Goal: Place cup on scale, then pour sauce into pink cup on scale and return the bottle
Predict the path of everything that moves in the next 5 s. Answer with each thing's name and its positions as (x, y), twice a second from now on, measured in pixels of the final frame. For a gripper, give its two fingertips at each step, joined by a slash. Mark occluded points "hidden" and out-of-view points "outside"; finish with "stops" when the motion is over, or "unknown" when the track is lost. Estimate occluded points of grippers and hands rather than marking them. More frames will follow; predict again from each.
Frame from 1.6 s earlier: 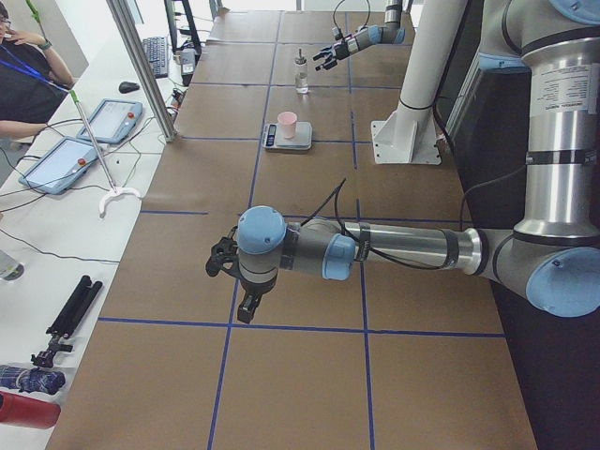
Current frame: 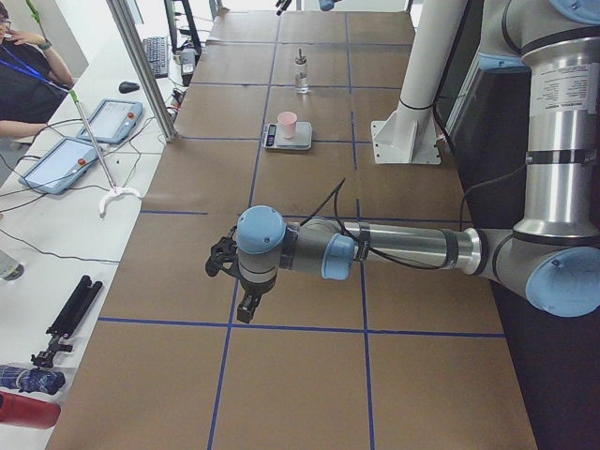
robot's left gripper: (250, 316)/(265, 284) (251, 319)/(266, 287) (251, 321)/(266, 289) (254, 324)/(267, 292) (255, 325)/(267, 292) (257, 327)/(269, 294) (261, 331)/(273, 297) (263, 332)/(275, 298) (263, 332)/(275, 299) stops
robot's right gripper: (279, 16)/(278, 8) (280, 6)/outside (307, 10)/(305, 1) (314, 8)/(314, 0) (313, 7)/outside stops

